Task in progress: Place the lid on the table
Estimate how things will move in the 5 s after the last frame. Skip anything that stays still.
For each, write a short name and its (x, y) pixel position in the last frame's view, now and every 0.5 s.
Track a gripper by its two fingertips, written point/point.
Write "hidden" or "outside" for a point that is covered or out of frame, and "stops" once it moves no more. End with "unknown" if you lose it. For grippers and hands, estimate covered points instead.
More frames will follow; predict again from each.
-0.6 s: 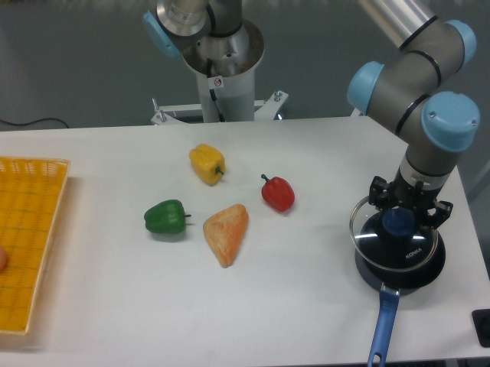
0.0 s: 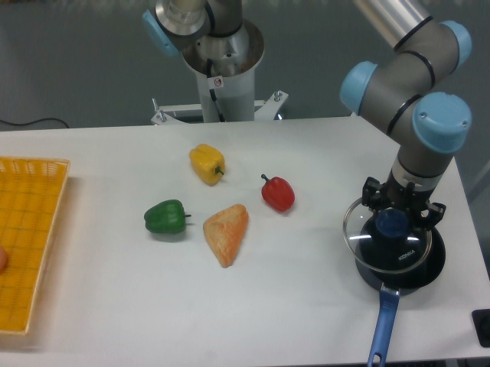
glass lid with blue knob: (387, 235) (362, 236) (331, 242) (306, 254) (295, 264) (290, 272) (289, 275) (288, 276) (288, 278) stops
gripper: (406, 230)/(379, 219) (386, 227)/(359, 216) (342, 237)/(316, 226) (321, 248)/(295, 236) (308, 259)/(283, 247) (303, 269)/(280, 257) (302, 272)/(279, 260) (300, 273)/(278, 261) (301, 276)/(278, 264) stops

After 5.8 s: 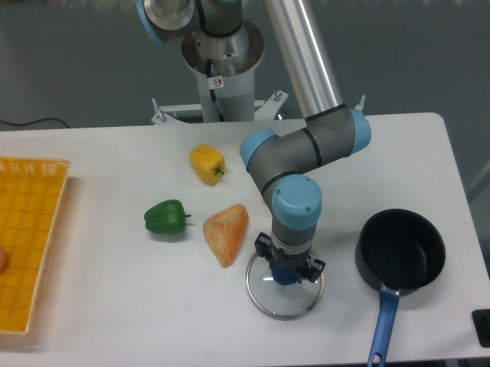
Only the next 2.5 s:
gripper: (298, 278)/(275, 267) (299, 279)/(274, 266) (299, 279)/(272, 266) (300, 281)/(269, 265) (302, 281)/(268, 263) (304, 272)/(267, 253)

